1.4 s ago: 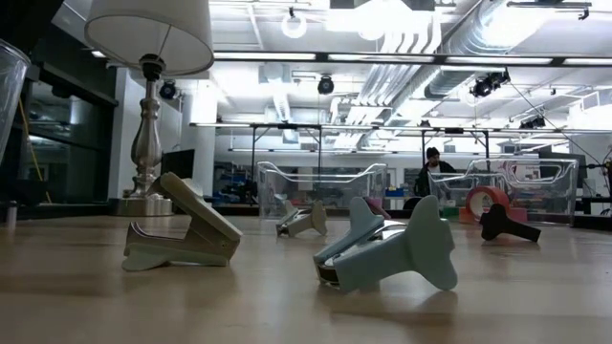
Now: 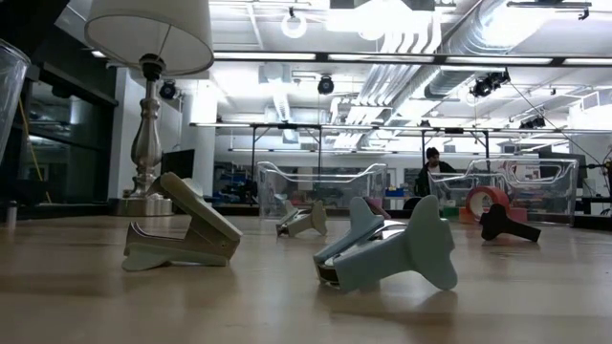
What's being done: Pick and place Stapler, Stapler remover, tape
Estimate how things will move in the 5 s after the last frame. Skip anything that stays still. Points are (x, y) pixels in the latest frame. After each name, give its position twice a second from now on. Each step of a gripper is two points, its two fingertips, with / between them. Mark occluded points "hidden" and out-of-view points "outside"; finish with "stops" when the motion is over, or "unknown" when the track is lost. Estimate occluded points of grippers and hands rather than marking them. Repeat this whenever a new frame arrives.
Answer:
dark purple tape roll: hidden hidden hidden hidden hidden (448, 59) (476, 115) (494, 150) (507, 171) (516, 187) (526, 203)
robot's left gripper: outside outside outside outside outside (355, 17)/(372, 7) (333, 39)/(345, 32) (305, 59)/(311, 54) (273, 71)/(272, 66) (257, 67)/(254, 62) (240, 37)/(238, 28)
robot's right gripper: outside outside outside outside outside (453, 67)/(455, 67) (486, 118)/(489, 117) (511, 146)/(515, 145) (522, 163)/(526, 161) (530, 166)/(544, 158) (508, 155)/(530, 147)

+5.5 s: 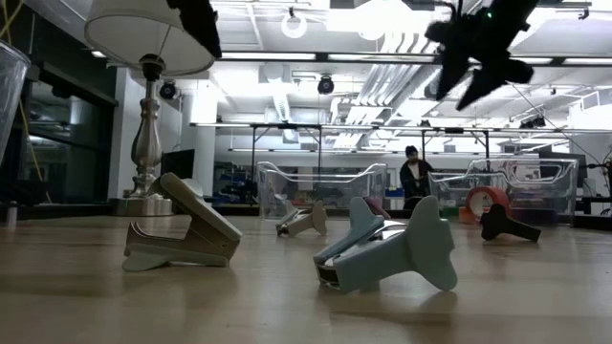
black staple remover: (507, 225) (507, 225) (507, 225) (507, 225) (507, 225) (507, 225) (506, 225) (505, 225) (503, 225) (484, 209) (439, 170)
robot's left gripper: (222, 58)/(219, 44) (218, 77)/(214, 57) (222, 78)/(219, 58) (223, 77)/(220, 58) (224, 77)/(221, 57) (226, 76)/(223, 56) (226, 76)/(223, 56) (226, 76)/(223, 56) (226, 77)/(224, 59) (227, 78)/(225, 61) (226, 79)/(226, 65)
robot's right gripper: (440, 103)/(459, 110) (428, 108)/(442, 117) (483, 157)/(492, 158) (534, 181)/(535, 175) (531, 176)/(527, 165) (534, 177)/(523, 166) (549, 203)/(536, 191) (533, 244)/(528, 235) (512, 238)/(511, 229) (513, 240)/(511, 236) (481, 222)/(482, 223)

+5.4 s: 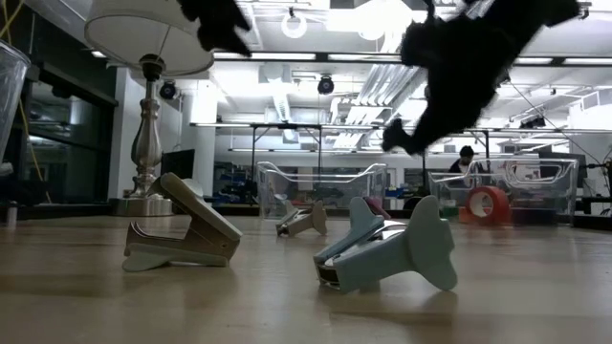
black staple remover: (403, 140) (357, 68) (326, 21) (321, 13) (320, 14) (321, 14) (321, 16) (319, 18) (318, 19) (317, 19) (317, 26)
robot's left gripper: (252, 55)/(251, 30) (276, 27)/outside (293, 8)/outside (310, 16)/outside (318, 22)/outside (316, 29)/outside (317, 28)/(319, 0) (317, 25)/(318, 6) (317, 22)/(318, 10) (317, 21)/(317, 9) (316, 24)/(317, 15)
robot's right gripper: (411, 152)/(412, 155) (338, 51)/(339, 55) (324, 29)/(324, 33) (320, 20)/(320, 24) (318, 22)/(318, 26) (319, 24)/(319, 28) (320, 26)/(320, 30) (318, 32)/(318, 36) (318, 32)/(318, 36) (317, 30)/(317, 34) (320, 34)/(321, 44)

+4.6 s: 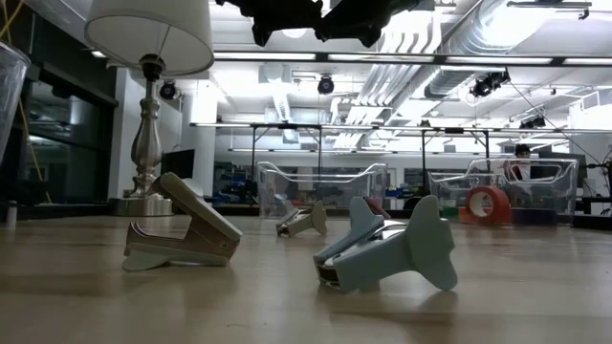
black staple remover: (317, 19) (317, 28) (315, 69) (311, 111) (297, 154) (298, 169) (297, 182) (299, 192) (303, 203) stops
robot's left gripper: (317, 21)/(317, 9) (316, 25)/(317, 16) (310, 44)/(314, 38) (309, 112)/(316, 110) (295, 155)/(303, 151) (295, 171)/(303, 169) (291, 182)/(301, 180) (287, 183)/(308, 179) (286, 182)/(310, 178) (297, 138)/(319, 134) (272, 119)/(291, 117)
robot's right gripper: (317, 29)/(317, 34) (322, 36)/(323, 47) (361, 50)/(364, 54) (393, 78)/(398, 75) (410, 92)/(416, 89) (415, 95)/(421, 92) (417, 97)/(423, 94) (419, 98)/(424, 97) (418, 98)/(420, 98) (404, 87)/(402, 90) (399, 116)/(397, 120)

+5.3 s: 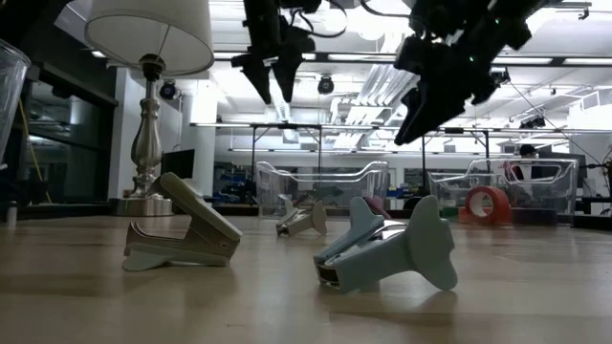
pink staple remover: (376, 210) (376, 210) (376, 210) (376, 210) (376, 210) (371, 181) (366, 152) (358, 125) (343, 122) (332, 154) (329, 178)
robot's left gripper: (269, 104)/(288, 103) (262, 88)/(280, 86) (259, 85)/(277, 83) (258, 85)/(277, 82) (258, 85)/(276, 83) (258, 85)/(276, 83) (259, 85)/(277, 83) (259, 85)/(277, 83) (258, 85)/(276, 83) (256, 83)/(273, 80) (247, 77)/(264, 74)
robot's right gripper: (403, 140)/(396, 142) (394, 158)/(386, 156) (389, 187)/(378, 183) (384, 224)/(370, 217) (380, 225)/(373, 221) (376, 215)/(375, 214) (365, 152)/(365, 153) (363, 131)/(364, 132) (351, 129)/(352, 129) (334, 158)/(335, 159) (333, 174)/(334, 174)

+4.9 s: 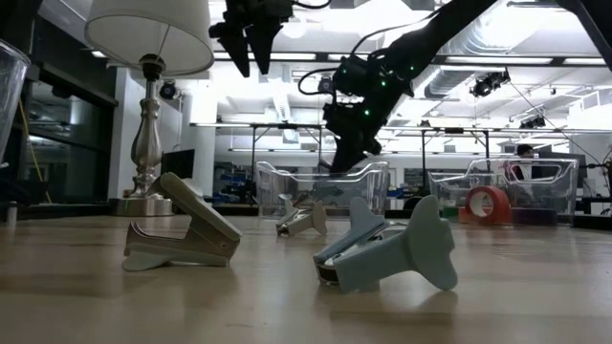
pink staple remover: (330, 170) (327, 209) (327, 209) (327, 209) (327, 209) (327, 209) (327, 209) hidden hidden hidden hidden
white staple remover: (303, 221) (303, 221) (303, 221) (303, 221) (303, 221) (305, 221) (309, 221) (317, 221) (326, 222) stops
robot's left gripper: (248, 78)/(265, 75) (244, 75)/(261, 73) (244, 77)/(261, 73) (241, 102)/(261, 98) (253, 144)/(285, 131) (273, 187)/(304, 173) (281, 207)/(311, 202) (294, 229)/(323, 227) (299, 225)/(327, 226) (324, 216)/(352, 215) (323, 215)/(351, 217)
robot's right gripper: (333, 174)/(334, 174) (334, 175)/(338, 176) (350, 123)/(353, 126) (397, 77)/(400, 81) (432, 71)/(435, 80) (441, 59)/(441, 70) stops

